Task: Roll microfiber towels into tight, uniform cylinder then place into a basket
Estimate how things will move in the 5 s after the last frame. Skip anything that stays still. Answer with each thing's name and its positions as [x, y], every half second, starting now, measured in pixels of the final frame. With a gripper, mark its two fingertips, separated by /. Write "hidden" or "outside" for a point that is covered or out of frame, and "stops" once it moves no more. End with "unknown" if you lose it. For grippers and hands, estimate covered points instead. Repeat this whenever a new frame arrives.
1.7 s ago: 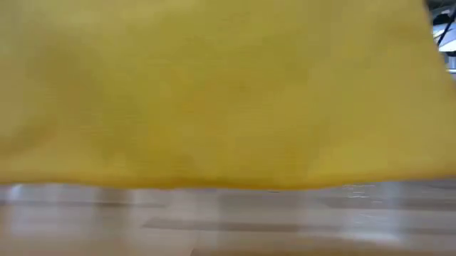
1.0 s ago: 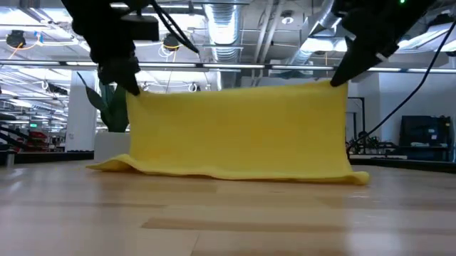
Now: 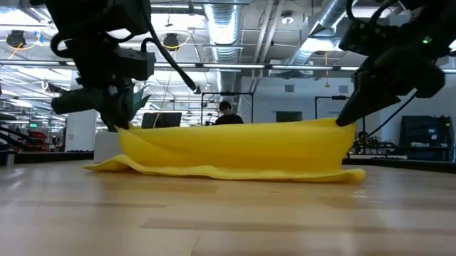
yellow microfiber towel: [235, 152] [233, 156] [227, 160] [220, 164] [217, 166] [217, 166] [217, 166] [218, 166] [221, 166] [221, 166] [216, 167]
robot's left gripper: [128, 127]/[128, 127] [115, 131]/[115, 131] [108, 135]/[108, 135] [97, 140]/[90, 143] [77, 121]/[61, 123] [85, 129]/[71, 132] [81, 161]/[69, 165] [89, 159]/[79, 164] [92, 172]/[85, 175] [81, 178]/[75, 179] [62, 184]/[58, 182]
robot's right gripper: [338, 124]/[338, 124] [344, 125]/[344, 125] [342, 153]/[341, 153] [338, 144]/[331, 141] [338, 115]/[328, 114] [308, 118]/[307, 117] [291, 123]/[292, 123] [291, 134]/[292, 134] [292, 135]/[293, 136] [308, 166]/[309, 166] [315, 177]/[316, 177]

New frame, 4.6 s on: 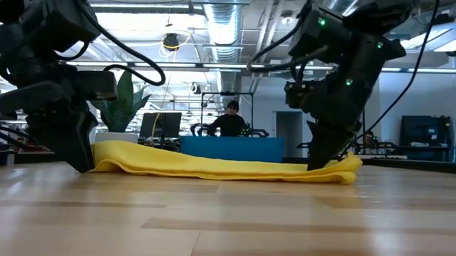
yellow microfiber towel: [221, 166] [215, 167] [208, 167] [203, 167] [201, 169] [195, 169] [187, 168] [184, 168] [182, 168] [172, 170] [160, 172]
robot's left gripper: [81, 178]/[75, 179] [54, 185]/[52, 181] [42, 168]/[36, 159] [71, 125]/[66, 117] [110, 135]/[108, 133] [114, 169]/[114, 171] [107, 152]/[107, 152] [125, 136]/[125, 133] [126, 169]/[125, 169] [115, 171]/[114, 168] [102, 169]/[98, 165]
robot's right gripper: [309, 174]/[310, 174] [316, 178]/[318, 177] [321, 176]/[322, 175] [305, 168]/[307, 168] [306, 168]/[308, 168] [306, 168]/[307, 168] [311, 169]/[312, 169] [298, 143]/[300, 145] [318, 172]/[319, 173] [314, 177]/[316, 177] [312, 172]/[312, 171]

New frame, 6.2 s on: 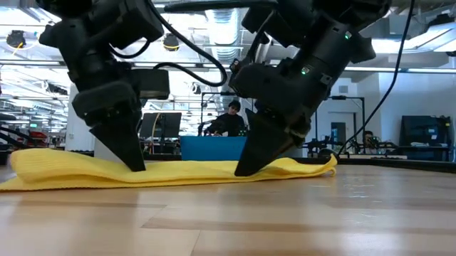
yellow microfiber towel: [158, 173] [157, 185] [176, 187] [185, 187] [185, 187] [186, 186] [181, 186] stops
robot's left gripper: [142, 171]/[142, 172] [110, 176]/[104, 172] [151, 148]/[146, 144] [150, 149]/[145, 146] [150, 149]/[145, 146] [149, 149]/[144, 147] [156, 147]/[149, 148] [196, 128]/[190, 132] [218, 123]/[214, 125] [225, 130]/[222, 132] [221, 159]/[219, 162]
robot's right gripper: [237, 177]/[240, 177] [283, 191]/[283, 191] [294, 147]/[294, 147] [309, 128]/[310, 127] [316, 156]/[318, 155] [314, 176]/[315, 175] [283, 169]/[284, 168] [290, 140]/[290, 140] [305, 110]/[305, 110] [307, 111]/[307, 111] [309, 112]/[309, 112]

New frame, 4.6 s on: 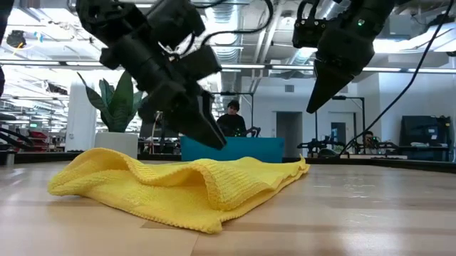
yellow microfiber towel: [180, 186] [180, 186] [209, 189] [230, 194] [232, 195] [232, 195] [239, 180] [271, 183] [271, 183] [268, 183] [265, 181]
robot's left gripper: [228, 139]/[225, 142] [213, 164]/[212, 167] [181, 182]/[188, 182] [186, 164]/[190, 165] [191, 135]/[193, 137] [199, 163]/[202, 167] [198, 168]/[203, 171] [206, 163]/[210, 166] [193, 160]/[193, 165] [190, 170]/[192, 175] [192, 170]/[193, 175]
robot's right gripper: [308, 112]/[309, 112] [309, 112]/[309, 112] [312, 114]/[312, 114] [315, 113]/[315, 113] [312, 91]/[310, 93] [293, 140]/[291, 140] [295, 139]/[293, 139] [316, 133]/[311, 133] [340, 119]/[331, 121] [353, 170]/[342, 169] [346, 178]/[337, 177]

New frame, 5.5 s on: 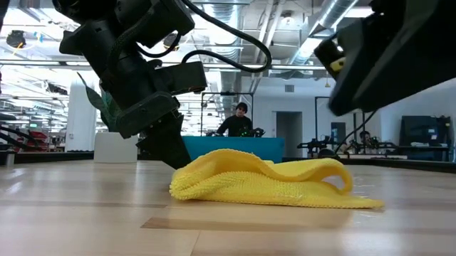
yellow microfiber towel: [261, 180] [261, 180] [263, 180] [273, 174] [264, 179] [259, 182] [259, 182] [261, 182] [268, 182] [270, 184] [274, 182]
robot's left gripper: [191, 170]/[193, 175] [191, 171]/[193, 175] [191, 171]/[192, 176] [190, 171]/[192, 175] [190, 170]/[192, 175] [198, 151]/[199, 157] [177, 110]/[161, 116] [181, 148]/[159, 160] [200, 174]/[179, 191] [201, 181]/[181, 198] [194, 189]/[192, 190]
robot's right gripper: [360, 108]/[330, 113] [338, 162]/[310, 154] [344, 202]/[316, 187] [348, 193]/[345, 192] [360, 191]/[342, 186] [380, 139]/[341, 140] [388, 101]/[356, 101] [376, 120]/[339, 113] [395, 212]/[345, 188] [387, 224]/[349, 206] [368, 214]/[360, 210]

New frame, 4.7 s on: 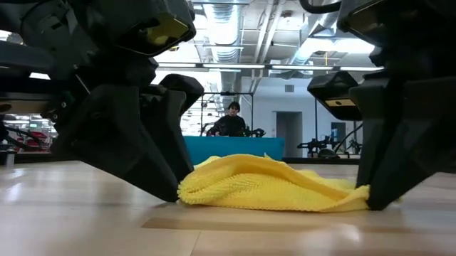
yellow microfiber towel: [271, 184] [276, 180] [283, 149] [286, 90] [254, 114] [250, 133] [251, 151] [252, 164] [251, 165] stops
robot's left gripper: [195, 187]/[181, 198] [203, 178]/[202, 178] [221, 139]/[221, 139] [195, 32]/[195, 32] [172, 45]/[172, 45] [185, 119]/[185, 119] [197, 145]/[197, 145] [198, 142]/[199, 148] [194, 132]/[194, 140] [187, 105]/[187, 110] [220, 130]/[222, 135]
robot's right gripper: [371, 217]/[364, 214] [379, 209]/[378, 208] [382, 130]/[380, 129] outside [337, 1]/[335, 1] [293, 124]/[293, 123] [290, 140]/[290, 139] [287, 141]/[287, 139] [295, 147]/[291, 139] [298, 80]/[296, 77] [307, 89]/[303, 89]

